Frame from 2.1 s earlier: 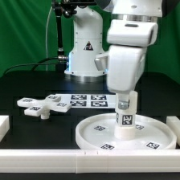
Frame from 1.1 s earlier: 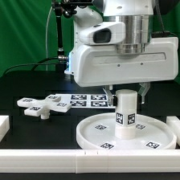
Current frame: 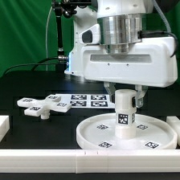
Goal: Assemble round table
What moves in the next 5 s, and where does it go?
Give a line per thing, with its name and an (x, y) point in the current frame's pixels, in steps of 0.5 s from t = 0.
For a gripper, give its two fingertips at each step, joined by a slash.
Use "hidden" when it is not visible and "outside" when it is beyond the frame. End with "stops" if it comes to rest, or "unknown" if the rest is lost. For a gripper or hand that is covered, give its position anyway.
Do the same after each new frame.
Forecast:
gripper: (118, 104)/(135, 106) (125, 103)/(131, 107) (128, 103)/(131, 108) (124, 94)/(143, 99) (124, 94)/(144, 99) (114, 91)/(142, 92) (106, 89)/(137, 85) (102, 88)/(129, 82) (58, 92)/(84, 85) (59, 92)/(85, 86) (28, 93)/(56, 91)

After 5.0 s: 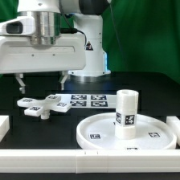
white cross-shaped table base: (44, 106) (44, 106) (44, 106) (44, 106) (44, 106) (44, 106) (44, 106) (44, 106) (73, 96) (102, 85) (130, 75)
gripper: (28, 93)/(56, 91) (28, 97)/(56, 95) (26, 100)/(53, 97) (27, 104)/(54, 101) (28, 105)/(55, 102) (29, 107)/(56, 103) (29, 108)/(55, 104) (35, 107)/(53, 105) (65, 90)/(84, 88) (103, 61)/(125, 59) (118, 73)/(141, 71)

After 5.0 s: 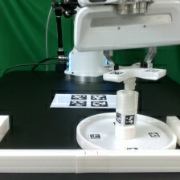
white cylindrical table leg: (127, 111) (126, 111) (124, 111) (123, 111) (123, 112) (122, 112) (121, 112) stops
white round tabletop: (127, 135) (125, 135) (124, 134) (123, 134) (123, 135) (122, 135) (121, 135) stops
white cross-shaped table base: (130, 75) (128, 75) (126, 76) (124, 76) (124, 78) (123, 84) (123, 84) (123, 86) (123, 86) (122, 86) (121, 86)
gripper: (118, 73)/(141, 71) (118, 79)/(141, 77) (112, 77)/(135, 75) (113, 76)/(134, 74) (113, 78)/(135, 76) (110, 84)/(133, 82) (110, 84)/(132, 82) (110, 85)/(132, 83) (111, 87)/(132, 84) (110, 86)/(132, 84) (109, 87)/(132, 85)

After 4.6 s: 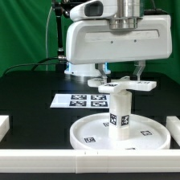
white cylindrical table leg: (120, 112) (120, 112) (121, 112) (121, 112) (126, 112) stops
white round tabletop: (120, 135) (120, 135) (120, 135) (120, 135) (126, 136) stops
white cross-shaped table base: (122, 86) (121, 86) (120, 87) (120, 87) (127, 87) (128, 87) stops
gripper: (110, 86)/(132, 84) (109, 87)/(133, 86) (109, 87)/(133, 86) (109, 87)/(133, 86) (117, 86)/(137, 86) (122, 86)/(133, 86) (130, 86)/(127, 87) (133, 85)/(122, 88) (133, 74)/(124, 77) (132, 70)/(130, 70) (129, 68)/(151, 67)

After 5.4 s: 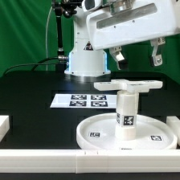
white cylindrical table leg: (127, 112) (127, 112) (127, 112) (127, 112) (127, 112) (127, 112) (127, 112) (126, 112) (124, 112) stops
white cross-shaped table base: (128, 87) (128, 87) (128, 87) (128, 87) (128, 87) (128, 87) (128, 87) (128, 87) (125, 87) (124, 87) (123, 87)
gripper: (125, 69)/(155, 65) (124, 68)/(159, 63) (122, 70)/(152, 63) (123, 71)/(145, 64) (123, 81)/(139, 74) (121, 88)/(137, 80) (120, 93)/(136, 84) (122, 90)/(133, 85) (115, 90)/(134, 86) (112, 90)/(135, 87) (112, 89)/(135, 88)

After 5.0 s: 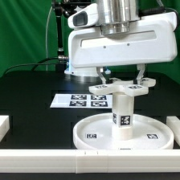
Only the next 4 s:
white cross-shaped table base: (123, 87) (123, 87) (123, 86) (123, 86) (126, 86) (127, 87) stops
gripper: (112, 89)/(135, 88) (116, 87)/(132, 88) (121, 87)/(129, 88) (125, 86)/(124, 88) (133, 86)/(120, 89) (136, 81)/(119, 85) (137, 72)/(125, 74) (133, 69)/(148, 69) (126, 71)/(153, 68)

